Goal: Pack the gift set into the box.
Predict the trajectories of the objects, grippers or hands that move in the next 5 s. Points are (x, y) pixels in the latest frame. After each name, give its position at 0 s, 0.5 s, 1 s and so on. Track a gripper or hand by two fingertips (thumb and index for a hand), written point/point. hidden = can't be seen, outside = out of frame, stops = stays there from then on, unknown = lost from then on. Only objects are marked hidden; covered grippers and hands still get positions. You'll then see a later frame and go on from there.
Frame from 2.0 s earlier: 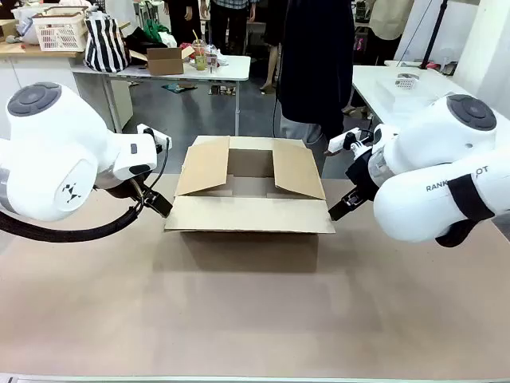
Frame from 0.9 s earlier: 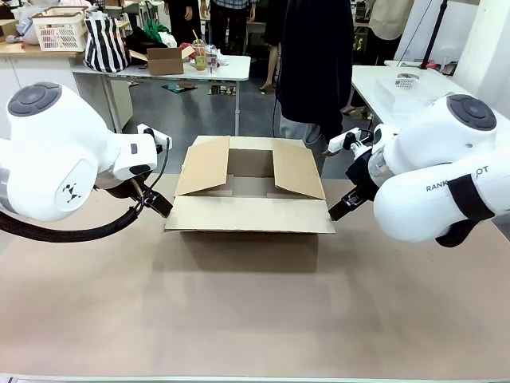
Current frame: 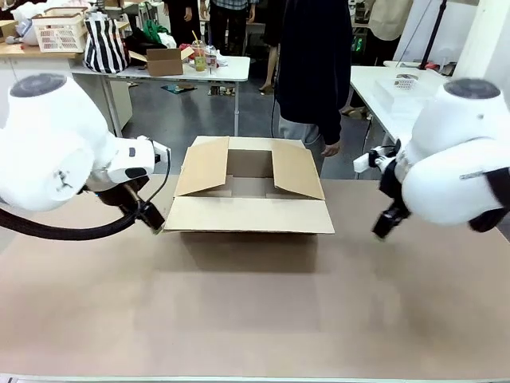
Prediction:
robot's left gripper: (158, 230)/(131, 212) (137, 180)/(106, 159) (130, 170)/(99, 148) (162, 155)/(143, 149) (71, 84)/(109, 117) (69, 93)/(98, 129) (59, 84)/(94, 123) (166, 79)/(154, 114) (230, 134)/(196, 145) (236, 140)/(201, 148) (243, 155)/(209, 157)
robot's right gripper: (402, 217)/(377, 238) (412, 160)/(382, 180) (409, 155)/(377, 171) (372, 160)/(348, 161) (364, 125)/(366, 83) (363, 124)/(369, 77) stops

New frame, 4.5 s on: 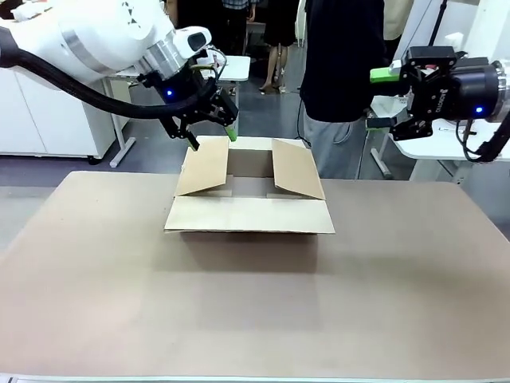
robot's left gripper: (236, 140)/(201, 148) (243, 155)/(209, 157) (242, 161)/(207, 156) (235, 169)/(202, 161) (224, 168)/(191, 157) (214, 153)/(180, 142) (194, 139)/(158, 131) (176, 143)/(138, 141) (162, 150)/(125, 155) (155, 156)/(124, 169) (154, 156)/(124, 170)

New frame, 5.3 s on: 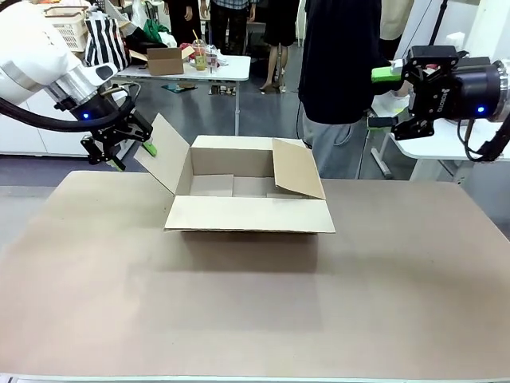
robot's right gripper: (366, 124)/(370, 78) (319, 141)/(295, 122) (290, 139)/(261, 139) (265, 147)/(237, 153) (323, 143)/(293, 156) (300, 146)/(271, 167) (293, 152)/(264, 171) (301, 162)/(274, 183) (312, 146)/(284, 168) (337, 130)/(307, 153) (337, 133)/(307, 156)

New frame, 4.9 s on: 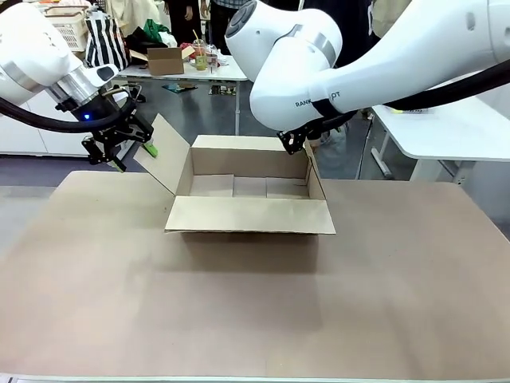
brown cardboard box: (245, 184) (250, 180) (255, 176) stops
white perforated plastic basket: (409, 96) hidden hidden hidden hidden hidden (331, 103) (318, 96) (301, 99) (278, 112) (265, 141)
gray CAMPUS pencil pouch: hidden hidden hidden hidden hidden hidden (335, 103) (319, 95) (301, 98) (279, 109) (266, 142)
hand on the left: outside outside outside outside outside outside (328, 95)/(331, 104) (279, 85)/(283, 94) (254, 82)/(255, 92) (229, 92)/(226, 100) (220, 123)/(210, 132)
hand on the right: outside outside outside outside outside outside (363, 87)/(367, 92) (355, 82)/(360, 88) (347, 87)/(352, 95) (330, 102)/(337, 109) (314, 135)/(325, 144)
robot's right gripper: (337, 132)/(307, 154) (348, 153)/(313, 163) (364, 165)/(328, 164) (384, 179)/(349, 169) (377, 175)/(342, 166) (373, 171)/(338, 161) (364, 171)/(332, 159) stops

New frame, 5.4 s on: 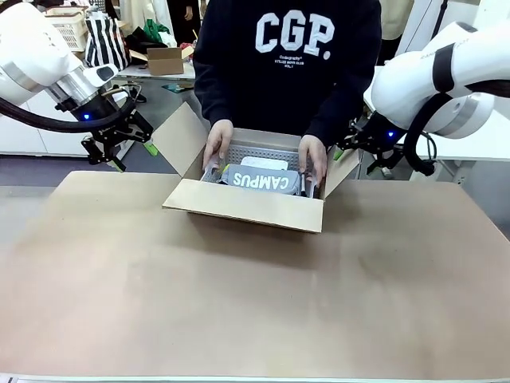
hand on the left: (222, 156)/(204, 168) (232, 141)/(212, 150) (241, 112)/(226, 122) outside outside outside outside outside outside outside outside
hand on the right: (303, 170)/(318, 183) (303, 153)/(317, 165) (304, 117)/(316, 128) outside outside outside (332, 172)/(336, 179) (336, 171)/(339, 178) (334, 163)/(340, 170) (328, 157)/(337, 166) (323, 155)/(332, 166)
robot's left gripper: (155, 156)/(125, 170) (155, 156)/(125, 170) (155, 156)/(125, 170) (155, 156)/(125, 170) (155, 156)/(125, 170) (155, 155)/(126, 170) (136, 122)/(116, 147) (73, 85)/(85, 129) (97, 96)/(101, 135) stops
robot's right gripper: (366, 174)/(336, 159) (366, 174)/(336, 159) (366, 174)/(336, 159) (366, 174)/(336, 159) (366, 174)/(336, 159) (366, 173)/(336, 157) (388, 127)/(373, 90) (432, 155)/(430, 110) (426, 143)/(423, 95) stops

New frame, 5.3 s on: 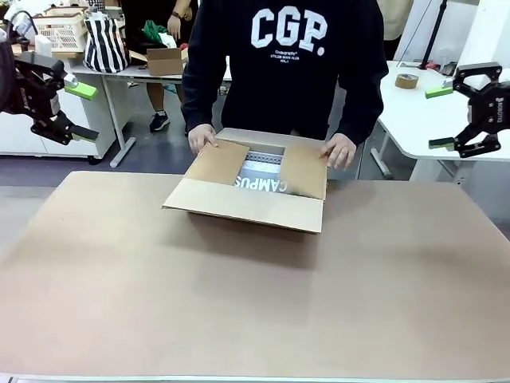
brown cardboard box: (255, 182) (256, 176) (254, 185) (255, 185) (255, 185) (255, 185) (259, 197) (257, 198) (257, 207) (257, 219) (257, 231)
hand on the left: (217, 145)/(200, 152) (217, 145)/(200, 150) (216, 140)/(199, 151) (217, 146)/(203, 158) (218, 152)/(207, 166) (230, 161)/(214, 179) (230, 161)/(203, 174) (239, 145)/(227, 156) (240, 147)/(233, 159) (238, 155)/(231, 168) (236, 162)/(229, 178)
hand on the right: (320, 155)/(329, 166) (316, 160)/(329, 172) (316, 152)/(331, 167) (302, 149)/(320, 164) (288, 146)/(308, 161) (278, 150)/(295, 160) (295, 170)/(313, 179) (280, 147)/(295, 159) (277, 147)/(290, 161) (280, 155)/(292, 171) (282, 164)/(293, 181)
robot's left gripper: (95, 96)/(98, 135) (95, 96)/(98, 135) (95, 96)/(98, 135) (95, 96)/(98, 135) (95, 96)/(98, 135) (95, 96)/(98, 135) (95, 96)/(98, 135) (95, 96)/(98, 135) (95, 96)/(98, 135) (96, 98)/(99, 135) (159, 136)/(160, 135)
robot's right gripper: (429, 143)/(426, 96) (429, 143)/(426, 96) (429, 143)/(426, 96) (429, 143)/(426, 96) (429, 143)/(426, 96) (429, 143)/(426, 96) (429, 143)/(426, 96) (429, 143)/(426, 96) (429, 143)/(426, 96) (429, 143)/(425, 96) (379, 120)/(371, 93)

